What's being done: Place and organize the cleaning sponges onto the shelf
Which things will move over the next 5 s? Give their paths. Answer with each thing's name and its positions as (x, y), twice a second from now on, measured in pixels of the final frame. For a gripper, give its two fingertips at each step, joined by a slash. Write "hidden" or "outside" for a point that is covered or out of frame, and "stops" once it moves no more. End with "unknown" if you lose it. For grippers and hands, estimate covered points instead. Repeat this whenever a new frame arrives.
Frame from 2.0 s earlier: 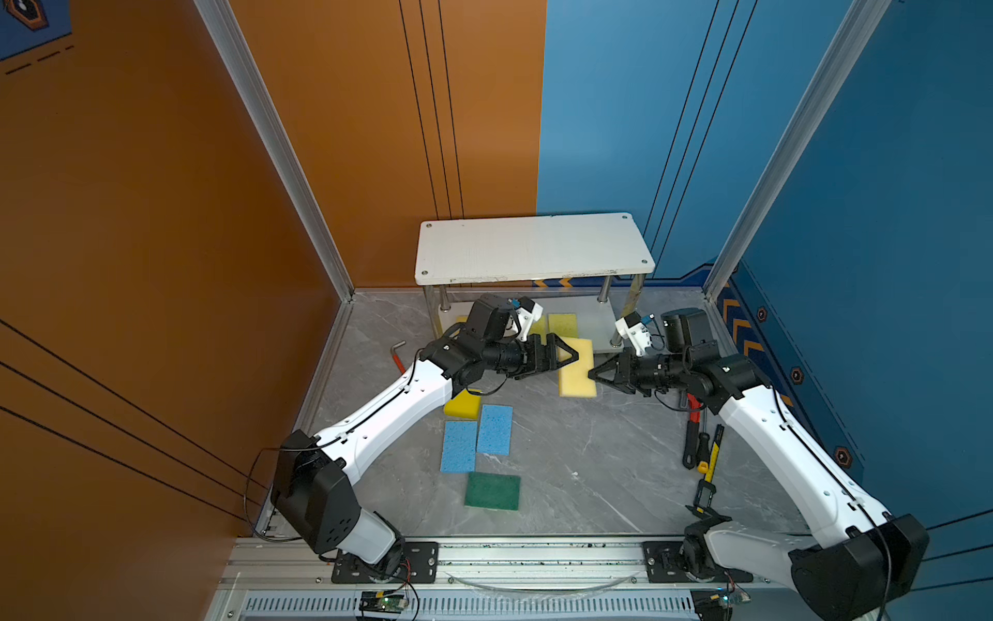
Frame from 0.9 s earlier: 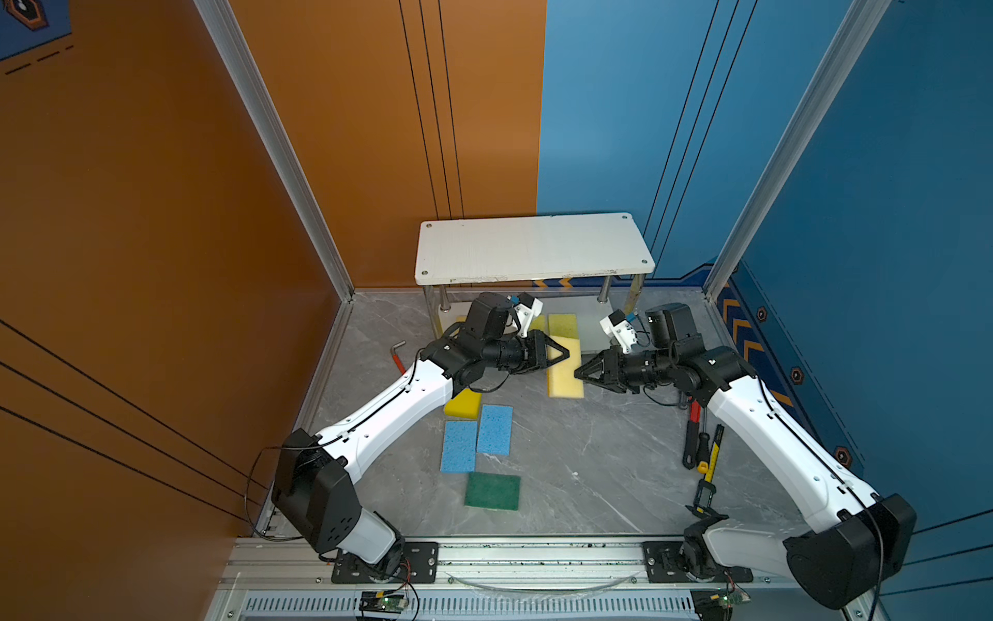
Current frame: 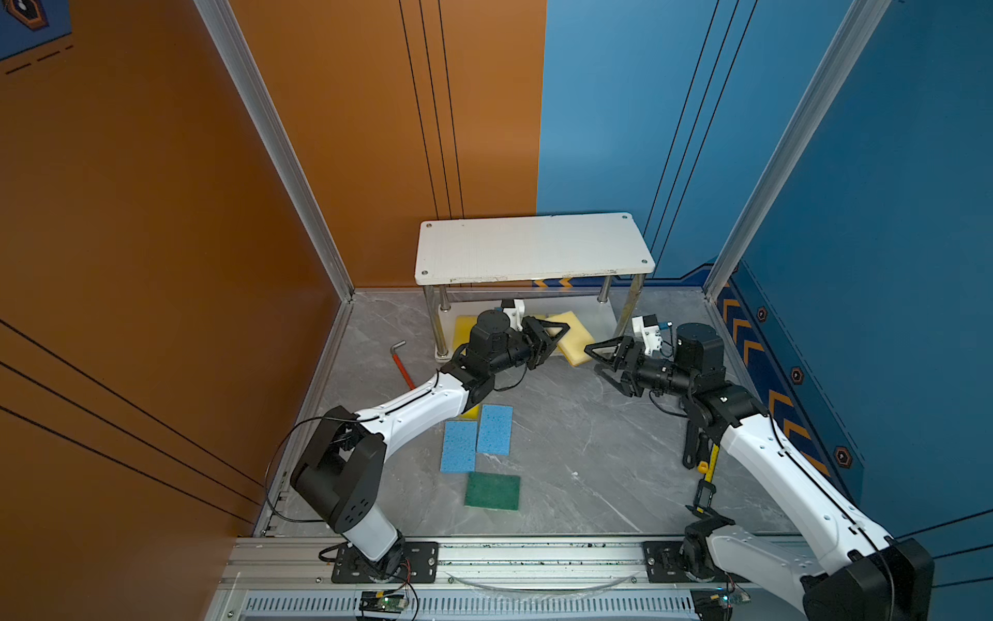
pale orange-yellow sponge: (573, 338) (577, 340) (589, 335) (597, 334) (594, 332) (593, 332) (595, 335) stops
robot's left gripper: (565, 328)/(567, 324) (572, 330)/(573, 326) (567, 339)/(574, 319) (502, 366)/(520, 341) (463, 397)/(486, 372) (442, 404)/(465, 377) stops
robot's right gripper: (586, 349)/(595, 368) (582, 340)/(588, 353) (586, 340)/(588, 345) (602, 336)/(605, 341) (600, 332)/(604, 336) (594, 336)/(598, 341) (593, 332)/(604, 346) (602, 330)/(612, 349) (593, 332)/(605, 356) (601, 337)/(614, 362) (618, 367)/(627, 380)

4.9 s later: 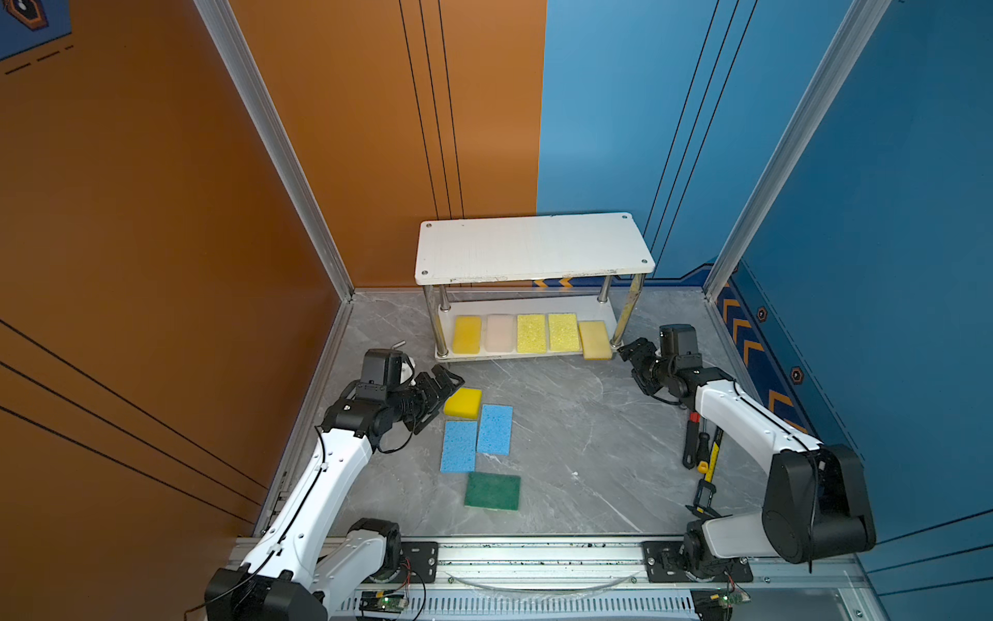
robot's left gripper: (438, 407)/(461, 379) (426, 407)/(449, 378) (416, 412)/(439, 382) (415, 413)/(437, 382) (414, 415)/(436, 383) (414, 416)/(436, 385) (424, 423)/(448, 394) (445, 437)/(472, 410) (450, 444)/(477, 417) stops
robot's right gripper: (619, 351)/(632, 373) (611, 386)/(611, 387) (602, 370)/(603, 371) (599, 357)/(600, 358) (595, 354)/(595, 355) (597, 360)/(597, 361) (595, 367)/(598, 371) (579, 377)/(590, 387) (566, 387)/(583, 400) (540, 412)/(564, 424) (523, 420)/(551, 431)

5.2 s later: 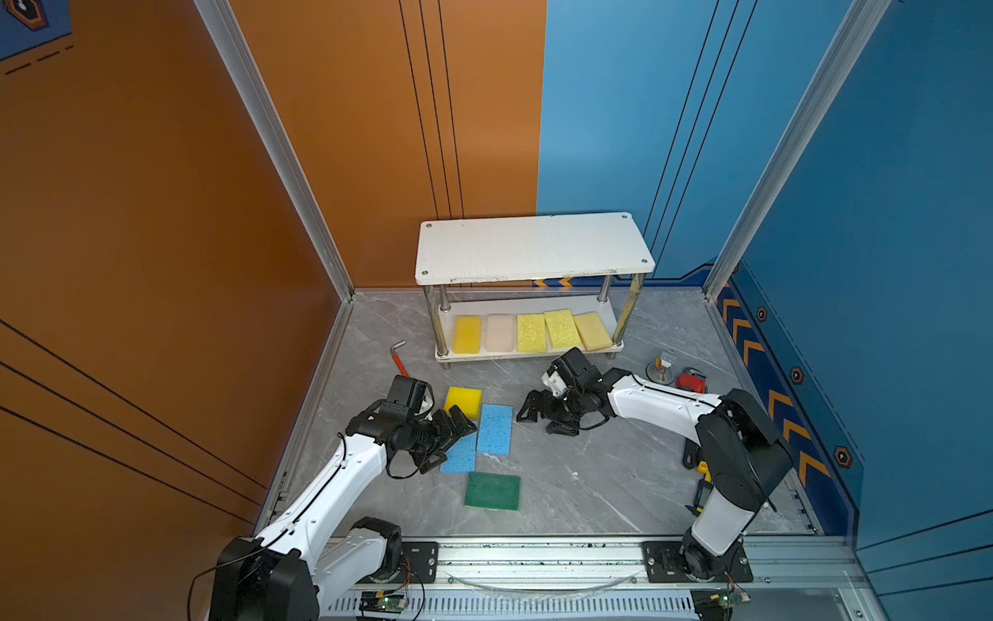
blue sponge: (495, 430) (495, 430) (495, 430) (495, 430) (495, 430) (495, 430) (498, 430) (511, 427) (563, 421) (590, 419) (591, 412)
robot's left gripper: (449, 454)/(475, 426) (445, 454)/(471, 425) (443, 451)/(467, 422) (435, 446)/(458, 416) (433, 446)/(456, 416) (433, 446)/(455, 416) (432, 448)/(454, 417) (432, 449)/(454, 419) (434, 450)/(457, 420) (458, 440)/(485, 415) (473, 420)/(500, 398)
robot's right gripper: (518, 420)/(546, 430) (512, 416)/(540, 427) (499, 419)/(525, 427) (496, 426)/(516, 429) (501, 427)/(517, 429) (501, 431)/(513, 432) (508, 431)/(509, 431) (522, 428)/(523, 428) (575, 423)/(576, 423) (603, 424)/(604, 425) (605, 421)/(606, 421)

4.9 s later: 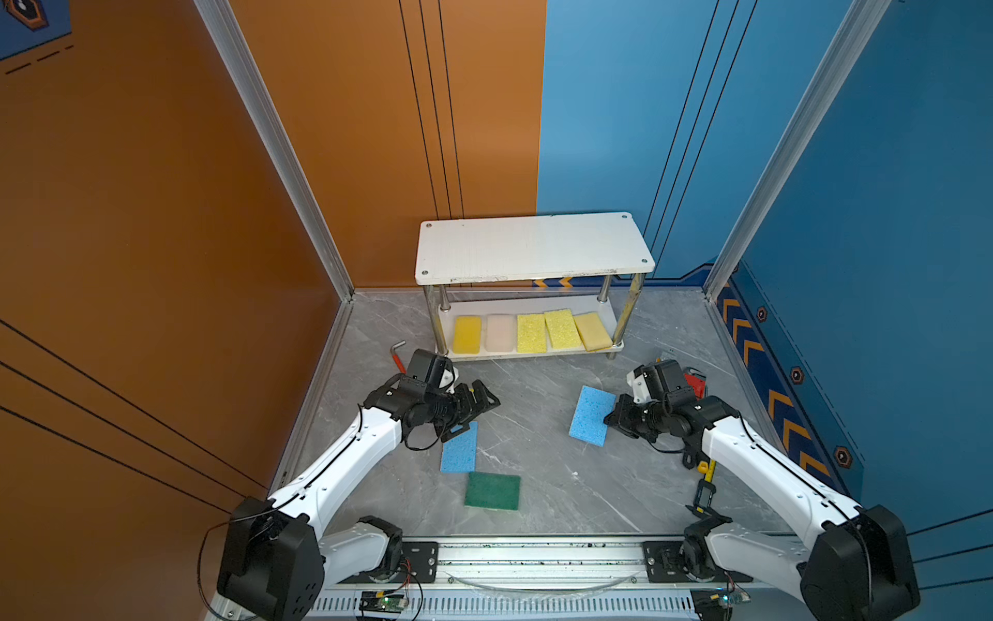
blue sponge: (593, 416) (585, 396) (554, 388) (539, 392) (527, 396) (516, 379) (510, 354) (507, 346) (508, 351) (509, 340) (500, 282)
robot's left gripper: (471, 422)/(499, 400) (483, 411)/(508, 391) (507, 394)/(527, 375) (516, 389)/(532, 374) (523, 384)/(526, 380) (513, 372)/(514, 369) (502, 341)/(502, 338) (500, 337)/(501, 334) (495, 340)/(495, 334) (471, 355)/(473, 330) (436, 406)/(453, 376)
robot's right gripper: (605, 421)/(606, 422) (598, 401)/(599, 402) (568, 392)/(569, 392) (545, 399)/(545, 399) (540, 399)/(540, 399) (538, 376)/(561, 392) (525, 350)/(533, 369) (520, 355)/(523, 364) (521, 362)/(521, 363) (527, 362)/(527, 362) (511, 291)/(511, 292)

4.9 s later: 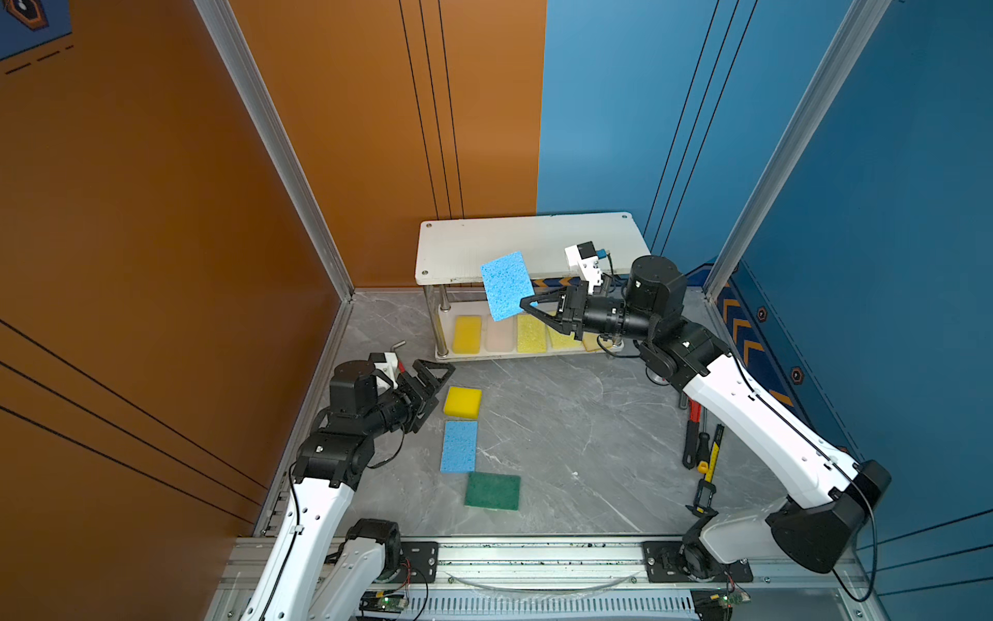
blue sponge: (507, 286) (470, 269) (447, 257) (447, 255) (445, 256) (450, 259) stops
robot's left gripper: (437, 397)/(452, 368) (434, 423)/(457, 395) (431, 422)/(457, 399) (427, 426)/(457, 405) stops
robot's right gripper: (521, 304)/(521, 304) (469, 271)/(469, 271) (450, 271)/(450, 272) (451, 269)/(451, 270) (448, 267)/(451, 272) (447, 258)/(457, 275) (461, 269)/(472, 288) (469, 283)/(484, 301) (473, 295)/(474, 295) (470, 297)/(471, 298) (464, 292)/(464, 293)

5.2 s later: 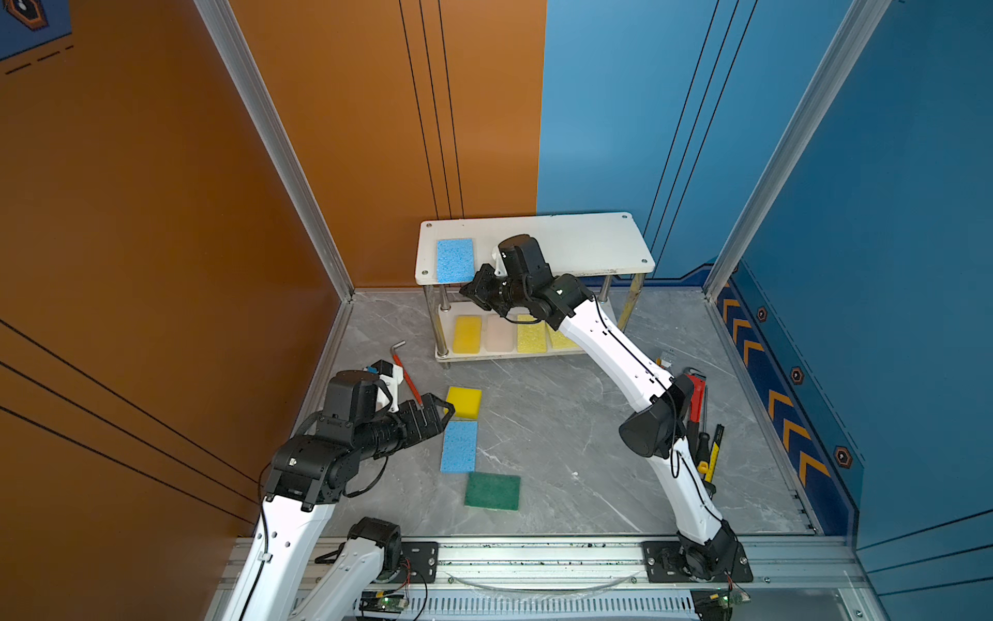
robot's left gripper: (420, 424)/(454, 408) (420, 425)/(454, 408) (420, 425)/(454, 408) (420, 425)/(454, 408) (419, 427)/(454, 410) (418, 428)/(453, 411) (418, 428)/(453, 411) (417, 428)/(452, 410) (417, 427)/(452, 411) (416, 431)/(451, 412) (424, 462)/(457, 437)
robot's right gripper: (461, 290)/(462, 291) (459, 293)/(459, 294) (456, 295)/(457, 295) (457, 286)/(457, 287) (454, 274)/(455, 275) (449, 270)/(449, 270) (449, 288)/(450, 288) (451, 279)/(451, 279) (451, 271)/(451, 272) (481, 328)/(492, 332) (518, 403)/(541, 408)

